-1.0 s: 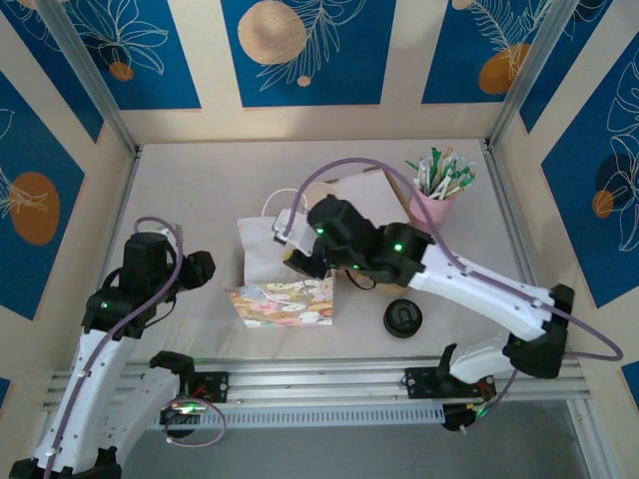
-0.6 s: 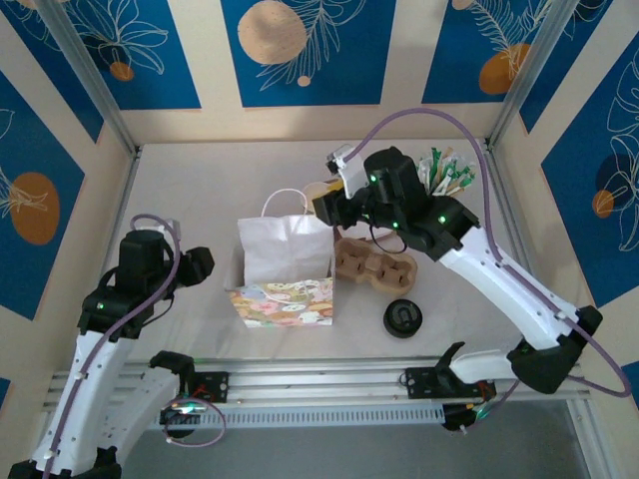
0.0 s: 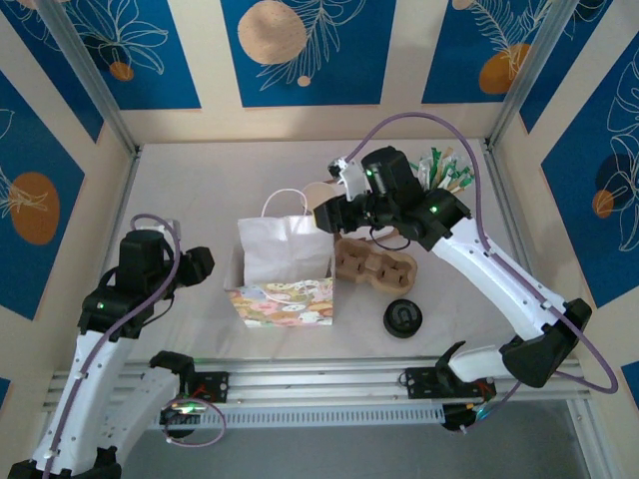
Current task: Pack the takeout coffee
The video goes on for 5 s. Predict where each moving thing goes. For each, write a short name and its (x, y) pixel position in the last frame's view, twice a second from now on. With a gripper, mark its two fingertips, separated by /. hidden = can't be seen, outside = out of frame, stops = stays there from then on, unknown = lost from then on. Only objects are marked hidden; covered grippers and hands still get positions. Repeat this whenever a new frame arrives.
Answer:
white paper napkin: (287, 253) (290, 261) (288, 265) (289, 269) (296, 268) (301, 264) stops
robot's left gripper: (189, 260)/(208, 255) (189, 260)/(208, 255) (189, 260)/(208, 255) (189, 261)/(208, 255) (182, 258)/(210, 252) (177, 252)/(214, 248) (155, 256)/(194, 245) (150, 262)/(187, 249) (157, 251)/(194, 242) (166, 233)/(202, 228) (170, 235)/(205, 230)
robot's right gripper: (314, 215)/(326, 210) (311, 235)/(322, 227) (304, 251)/(309, 245) (288, 265)/(293, 260) (287, 246)/(295, 235) (370, 224)/(409, 201) (418, 233)/(458, 231) (430, 233)/(465, 238) (421, 231)/(454, 235) (411, 226)/(442, 229) (406, 222)/(438, 222)

